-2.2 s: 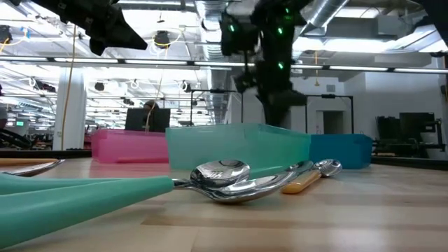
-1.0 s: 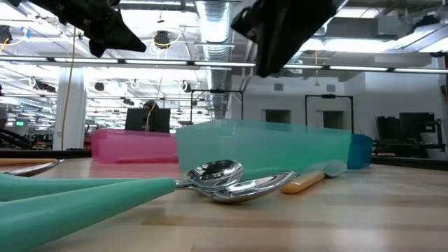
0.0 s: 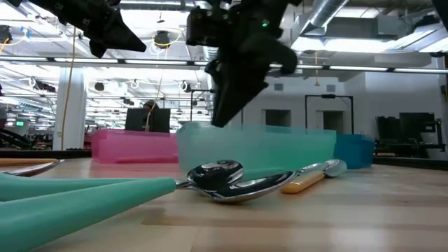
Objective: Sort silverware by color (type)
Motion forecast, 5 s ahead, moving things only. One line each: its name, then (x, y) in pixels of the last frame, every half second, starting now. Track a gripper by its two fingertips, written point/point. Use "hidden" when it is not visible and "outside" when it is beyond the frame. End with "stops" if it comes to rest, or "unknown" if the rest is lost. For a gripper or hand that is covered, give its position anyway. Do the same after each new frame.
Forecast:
translucent green plastic bin: (255, 148) (240, 149) stops
robot's left gripper: (145, 50)/(145, 50) (145, 50)/(145, 50) (145, 49)/(145, 49) (140, 32)/(140, 32) outside (78, 12)/(78, 12) outside outside outside outside outside
robot's right gripper: (220, 126)/(216, 125) (201, 123)/(201, 122) (200, 104)/(201, 103) (268, 54)/(266, 56) (279, 65)/(274, 70) (314, 47)/(310, 54) (322, 50)/(317, 59) (325, 57)/(316, 66) (327, 71)/(318, 78) (328, 66)/(319, 74) (330, 65)/(320, 73)

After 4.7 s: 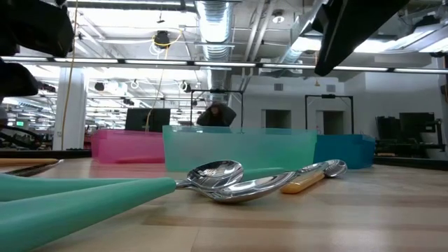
spoon with green handle: (17, 172) (17, 172) (17, 172) (17, 172) (17, 172) (25, 157) (45, 118) (64, 80) (116, 75) (141, 57) (144, 52)
robot's left gripper: outside outside outside outside outside outside outside (87, 75)/(87, 74) (135, 66)/(135, 66) (150, 46)/(151, 47) (151, 43)/(152, 43)
robot's right gripper: (330, 65)/(320, 74) (330, 64)/(320, 73) (330, 65)/(320, 73) (330, 63)/(320, 72) (332, 64)/(322, 73) (333, 64)/(322, 73) (313, 58)/(303, 66) (208, 26)/(212, 37) (183, 21)/(191, 32) (174, 2)/(183, 11) (170, 17)/(180, 24)

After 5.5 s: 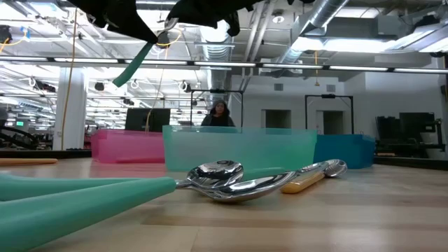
spoon with green handle: (144, 52) (176, 42) (207, 31) (239, 21) (250, 80) (247, 109) (246, 106) (248, 92) (245, 96) (238, 112) (230, 128)
robot's left gripper: (154, 40)/(154, 40) (154, 40)/(155, 41) (143, 19)/(147, 18) (130, 6)/(133, 2) (130, 7)/(133, 3) (128, 12)/(131, 8) (127, 12)/(131, 9) (127, 14)/(130, 11) (125, 18)/(129, 15) (123, 21)/(127, 19) (121, 23)/(125, 22)
robot's right gripper: (173, 16)/(178, 20) (176, 17)/(177, 18) outside (271, 3)/(272, 3) (288, 68)/(288, 68) (284, 98)/(285, 98) (265, 82)/(265, 83) (249, 45)/(250, 45) (230, 67)/(230, 67) (219, 103)/(219, 103) (202, 106)/(202, 106)

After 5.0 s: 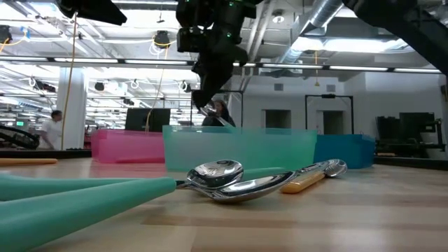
spoon with green handle: (230, 128) (221, 136) (219, 144) (221, 153) (221, 159) hidden hidden hidden hidden hidden hidden
robot's left gripper: (121, 23)/(125, 22) (119, 26)/(123, 25) (119, 27)/(123, 25) (119, 27)/(123, 25) (119, 27)/(123, 25) (119, 30)/(122, 28) (114, 63)/(116, 62) (84, 111)/(87, 114) (42, 150)/(44, 156) (27, 154)/(29, 162) (14, 164)/(12, 172)
robot's right gripper: (202, 106)/(202, 106) (195, 124)/(194, 124) (188, 125)/(188, 125) (191, 144)/(191, 144) (189, 152)/(189, 151) (195, 141)/(194, 140) (234, 67)/(231, 71) (258, 4)/(255, 12) outside outside outside

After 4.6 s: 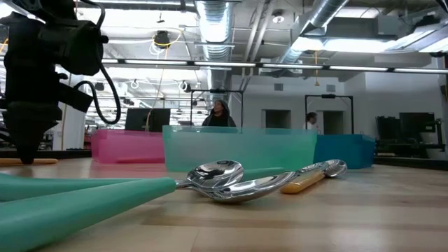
spoon with wooden handle: (21, 162) (22, 162) (30, 164) (31, 165) (31, 165) (31, 165) (52, 133) (79, 93) (105, 53) (123, 27) (139, 13)
robot's left gripper: (25, 154)/(27, 161) (16, 162)/(15, 169) (43, 154)/(43, 152) (14, 154)/outside outside outside outside (71, 111)/(70, 111) (107, 59)/(106, 59) (128, 25)/(128, 24) (147, 11)/(147, 10)
robot's right gripper: outside outside outside (275, 3)/(270, 11) (276, 8)/(271, 16) (274, 7)/(269, 15) (273, 6)/(268, 14) outside/(247, 3) outside outside outside/(173, 9)

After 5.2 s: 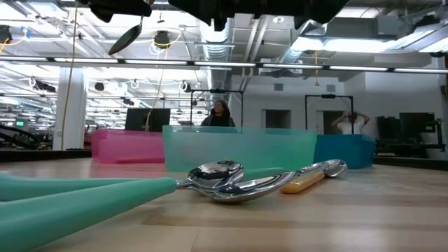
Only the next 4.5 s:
spoon with wooden handle: (143, 13) (156, 17) (159, 18) (160, 20) (165, 26) (178, 34) (191, 44) (165, 65) (142, 87) (137, 103)
robot's left gripper: (149, 12)/(148, 11) (161, 22)/(161, 21) (164, 19)/(163, 19) (164, 21)/(163, 20) (157, 33)/(154, 29) (133, 35)/(132, 27) (124, 30)/(120, 19) (118, 21)/(110, 7) (110, 8)/outside (105, 1)/outside
robot's right gripper: outside/(170, 0) outside outside outside (167, 4)/(169, 8) (179, 36)/(182, 38) (187, 35)/(190, 36) (175, 53)/(177, 57) (143, 75)/(145, 79) (143, 88)/(145, 92)

